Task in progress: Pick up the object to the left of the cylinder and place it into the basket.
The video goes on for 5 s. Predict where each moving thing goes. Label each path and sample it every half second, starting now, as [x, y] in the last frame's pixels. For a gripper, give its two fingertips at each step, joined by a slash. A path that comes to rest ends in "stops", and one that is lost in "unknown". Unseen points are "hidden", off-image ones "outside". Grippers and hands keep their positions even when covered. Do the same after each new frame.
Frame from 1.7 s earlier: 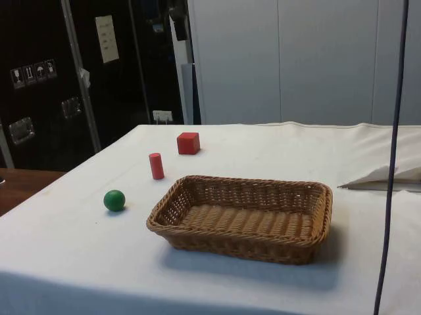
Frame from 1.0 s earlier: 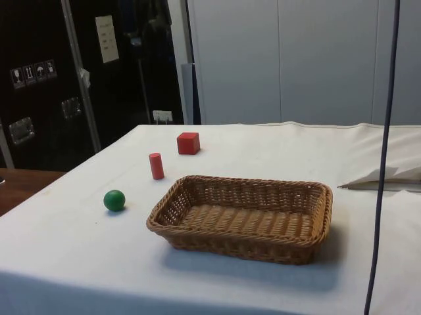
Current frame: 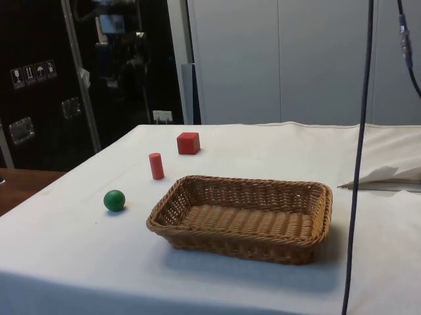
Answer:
black robot gripper: [115, 100]/[140, 87] [111, 119]/[135, 104] [104, 133]/[128, 119] [96, 144]/[119, 130] [88, 157]/[112, 141] [83, 165]/[106, 148] [85, 177]/[108, 158] [89, 190]/[111, 169] [96, 196]/[116, 175] [102, 203]/[122, 180] [106, 208]/[125, 184]

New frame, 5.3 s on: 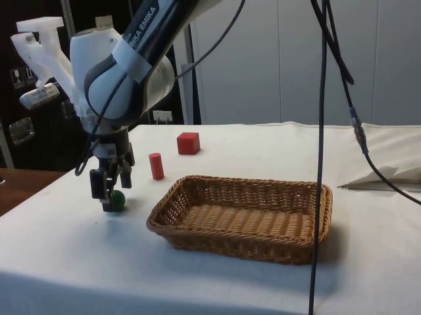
green ball: [114, 201] [115, 200] [116, 199] [113, 191] [112, 184] [109, 169] [104, 151] [115, 142] [126, 133] [141, 132] [160, 132]
black robot gripper: [108, 209]/[126, 186] [112, 209]/[123, 195] [113, 208]/[122, 196] [110, 201]/[120, 189] [109, 195]/[118, 183] [105, 179]/[116, 167] [99, 161]/[111, 150] [111, 151]/[121, 141] [123, 142]/[132, 133] [139, 141]/[147, 132] [159, 142]/[165, 132]

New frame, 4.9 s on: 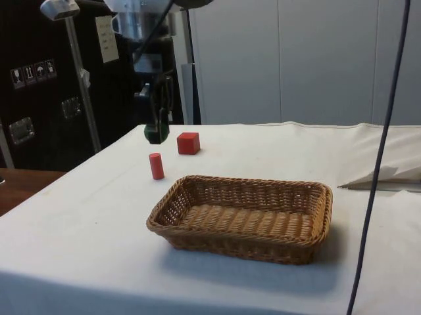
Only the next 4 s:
green ball: [157, 132] [176, 135] [188, 152] [203, 175] [212, 199] [213, 211] [215, 215] stops
black robot gripper: [155, 142]/[162, 132] [176, 144]/[180, 134] [189, 162]/[191, 151] [205, 185]/[205, 172] [214, 211]/[214, 196] [216, 222]/[215, 207] [213, 224]/[216, 197] [198, 206]/[205, 180] [187, 192]/[197, 168]

